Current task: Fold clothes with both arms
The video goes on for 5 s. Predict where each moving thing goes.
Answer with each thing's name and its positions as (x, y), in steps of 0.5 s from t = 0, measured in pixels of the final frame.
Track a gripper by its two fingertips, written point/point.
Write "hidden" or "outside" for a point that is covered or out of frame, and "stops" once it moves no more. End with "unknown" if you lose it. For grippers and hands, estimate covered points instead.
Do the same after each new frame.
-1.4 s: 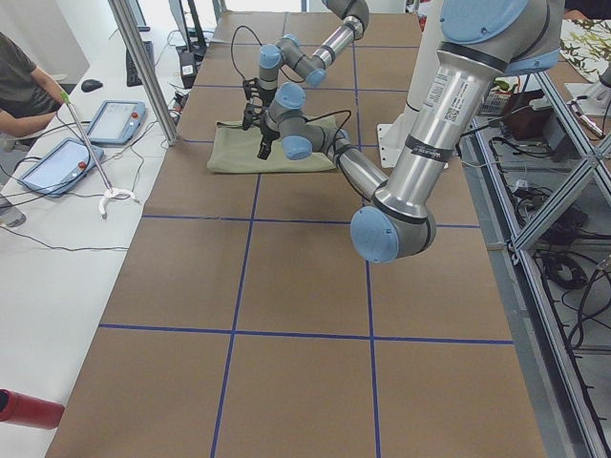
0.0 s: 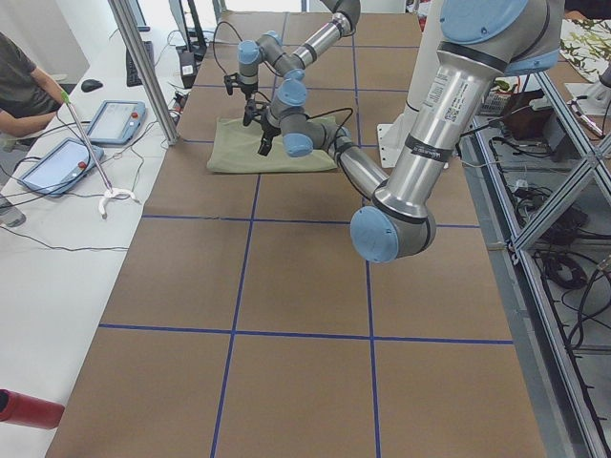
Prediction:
robot's left gripper: (260, 153)/(265, 131) (264, 152)/(268, 130) (267, 155)/(271, 134) (277, 161)/(278, 139) (306, 165)/(301, 144) (335, 162)/(325, 145) (340, 166)/(330, 151) (340, 171)/(330, 157) (341, 171)/(333, 159) stops
robot's right gripper: (252, 115)/(248, 101) (249, 110)/(245, 97) (249, 102)/(246, 90) (270, 92)/(266, 81) (292, 82)/(290, 73) (297, 80)/(296, 71) stops

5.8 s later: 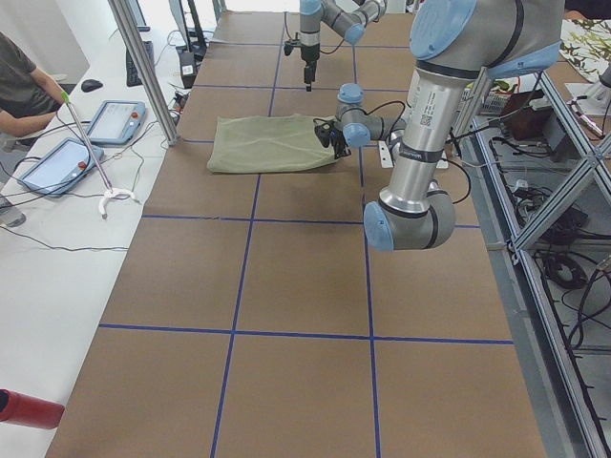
olive green shirt: (274, 144) (274, 144) (274, 144) (274, 144) (274, 144) (274, 144) (274, 144) (276, 143) (281, 143) (291, 144) (298, 144)
robot's left gripper: (337, 159)/(336, 158) (338, 155)/(337, 154) (338, 153)/(337, 153) (338, 153)/(337, 152) (338, 153)/(337, 152) (338, 153)/(337, 152) (338, 153)/(337, 153) (338, 154)/(337, 153) (338, 153)/(337, 152) (349, 141)/(349, 141) (363, 132)/(363, 132)
robot's right gripper: (309, 92)/(312, 83) (327, 111)/(334, 101) (332, 120)/(344, 111) (329, 126)/(341, 117) (326, 132)/(338, 123) (326, 131)/(338, 122) (327, 131)/(338, 122) (330, 130)/(335, 126) (333, 125)/(334, 125) (338, 120)/(339, 119) (354, 111)/(354, 110)

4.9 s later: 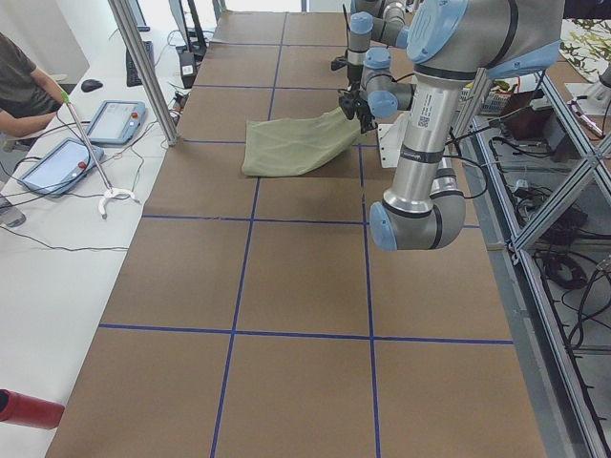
olive green shirt: (299, 144) (293, 146) (287, 147) (283, 148) (281, 147) stops
robot's left gripper: (362, 133)/(362, 133) (349, 134)/(348, 134) (313, 138)/(313, 137) (289, 137)/(289, 136) (277, 145)/(277, 144) (252, 157)/(249, 152) (226, 172)/(218, 154) (215, 184)/(213, 164) (196, 225)/(206, 203) (184, 283)/(208, 261) (213, 320)/(238, 295)
robot's right gripper: (352, 112)/(353, 111) (340, 110)/(341, 110) (311, 112)/(311, 111) (286, 115)/(286, 114) (272, 120)/(273, 120) (257, 121)/(263, 120) (239, 115)/(255, 112) (234, 88)/(247, 82) (246, 43)/(251, 33) (270, 12)/(269, 3) (291, 3)/outside

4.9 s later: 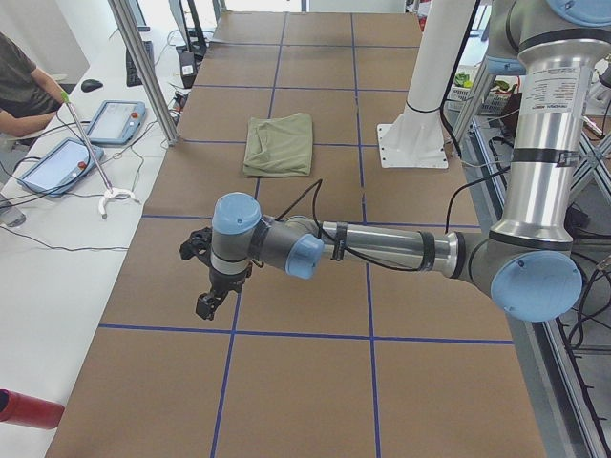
robot's left gripper: (209, 316)/(235, 292) (225, 336)/(245, 307) (248, 324)/(260, 292) (249, 321)/(262, 289) stops
robot's right gripper: (288, 3)/outside (295, 3)/outside (298, 5)/outside (304, 7)/(303, 1) stops

